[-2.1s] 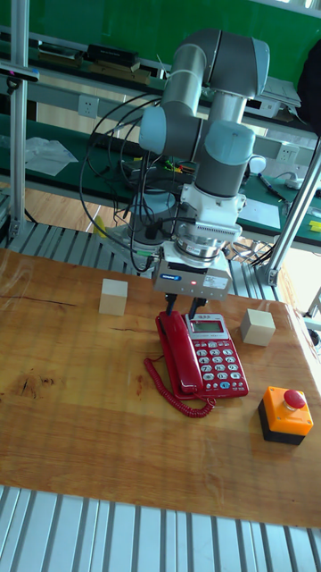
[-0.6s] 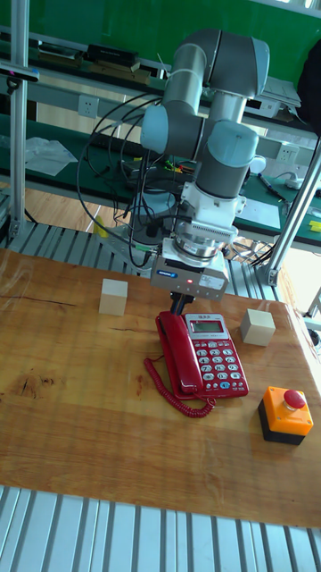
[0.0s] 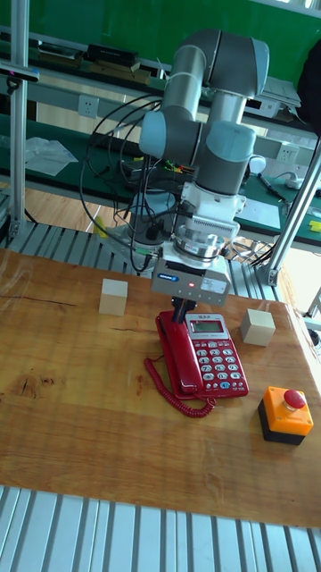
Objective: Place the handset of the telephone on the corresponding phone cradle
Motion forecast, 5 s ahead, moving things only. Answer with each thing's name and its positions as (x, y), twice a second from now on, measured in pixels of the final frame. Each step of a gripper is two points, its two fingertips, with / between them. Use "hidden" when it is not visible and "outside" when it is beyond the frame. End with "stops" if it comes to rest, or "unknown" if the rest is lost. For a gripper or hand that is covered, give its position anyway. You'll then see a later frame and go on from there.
robot gripper: (174, 322)/(180, 323) (177, 326)/(182, 327) (176, 321)/(182, 322) (181, 308)/(187, 309) (187, 298)/(193, 300) (187, 298)/(193, 300) (188, 299)/(194, 300) (190, 292)/(196, 293) (191, 287)/(197, 288) (198, 257)/(204, 259) (205, 228)/(211, 230)

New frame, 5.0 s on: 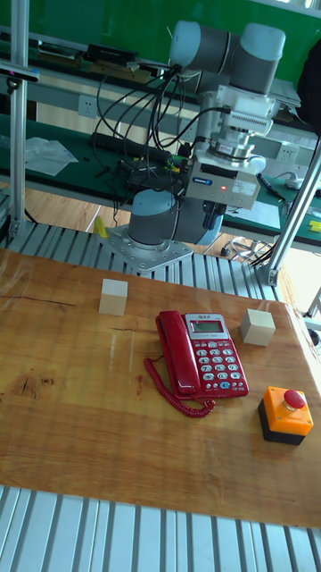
robot gripper: (205, 228)/(211, 230) (207, 228)/(213, 230) (212, 235)/(218, 236) (219, 250)/(225, 251) (226, 264)/(232, 266) (229, 269)/(235, 271) (232, 272)/(238, 273) (238, 278)/(244, 279) (246, 286)/(252, 288) (254, 294)/(260, 296) (252, 293)/(258, 295)

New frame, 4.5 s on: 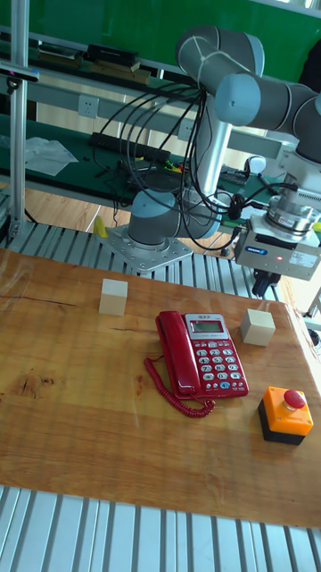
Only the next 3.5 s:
robot gripper: (254, 294)/(260, 296) (252, 293)/(258, 295) (250, 293)/(256, 294) (248, 292)/(254, 294) (247, 293)/(253, 294) (245, 293)/(252, 294) (247, 293)/(254, 295) (252, 294)/(258, 296)

